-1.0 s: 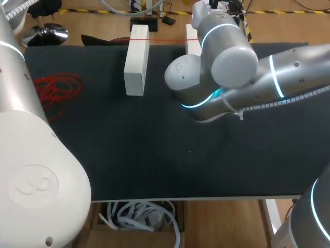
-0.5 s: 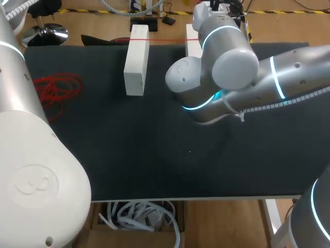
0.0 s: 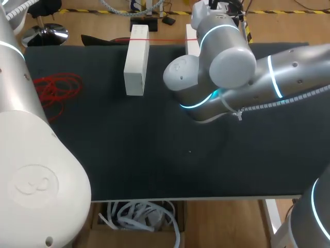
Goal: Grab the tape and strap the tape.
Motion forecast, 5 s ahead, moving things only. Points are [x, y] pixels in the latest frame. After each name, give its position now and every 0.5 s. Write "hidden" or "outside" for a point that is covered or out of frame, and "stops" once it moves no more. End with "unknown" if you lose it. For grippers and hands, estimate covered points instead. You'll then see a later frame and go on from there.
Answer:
robot's right gripper: [213, 1] [213, 1] [213, 2] [211, 2] [208, 2] [207, 4] [206, 2] [203, 2] [202, 2] [201, 1] [199, 1]

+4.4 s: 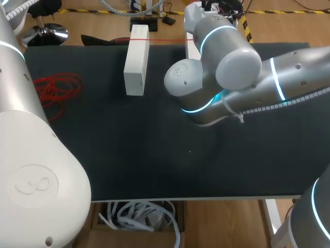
thin red cord: [174, 40] [174, 40] [174, 40] [174, 40] [174, 40] [174, 40] [174, 40] [174, 40] [176, 39] [179, 38] [180, 37]
robot's right gripper: [201, 2] [200, 1] [198, 1] [197, 1] [197, 0] [198, 0] [199, 0] [201, 0] [208, 4] [235, 5] [256, 2]

